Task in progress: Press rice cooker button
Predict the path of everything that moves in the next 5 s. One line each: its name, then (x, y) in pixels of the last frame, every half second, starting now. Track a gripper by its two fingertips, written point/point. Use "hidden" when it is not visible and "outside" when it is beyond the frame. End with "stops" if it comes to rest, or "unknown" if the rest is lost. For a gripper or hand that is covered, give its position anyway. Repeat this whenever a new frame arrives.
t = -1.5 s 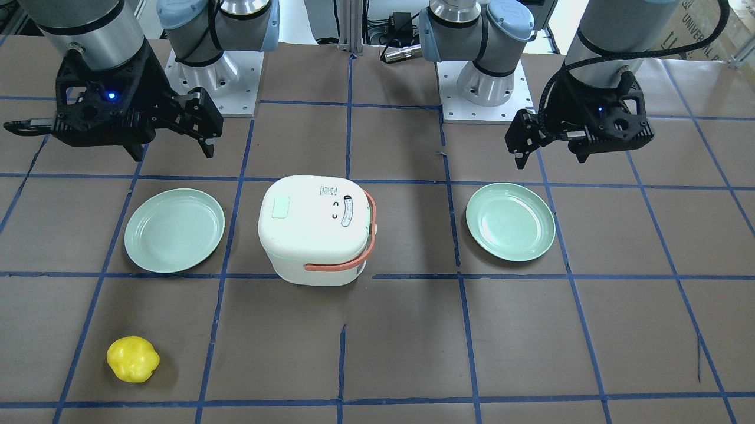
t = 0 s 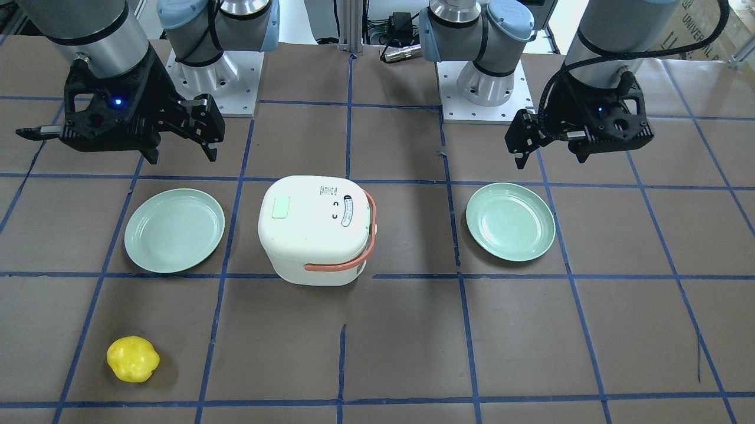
robot's right gripper: (214, 156)/(156, 158) (213, 160)/(203, 160) (249, 183)/(249, 183) (266, 207)/(266, 207) (275, 214)/(275, 214) stops

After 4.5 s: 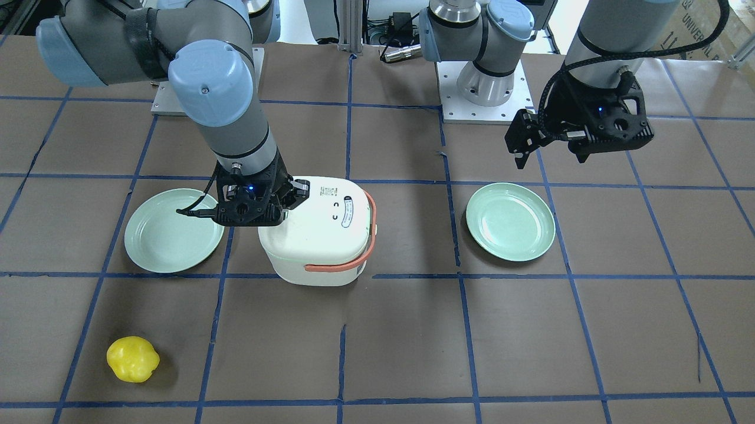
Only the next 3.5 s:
robot's right gripper: (280, 217)/(280, 217) (281, 216)/(280, 216) (281, 200)/(263, 200) (247, 185)/(218, 184) (204, 166)/(167, 165) (212, 163)/(155, 162) (209, 165)/(146, 164) (208, 165)/(145, 164)

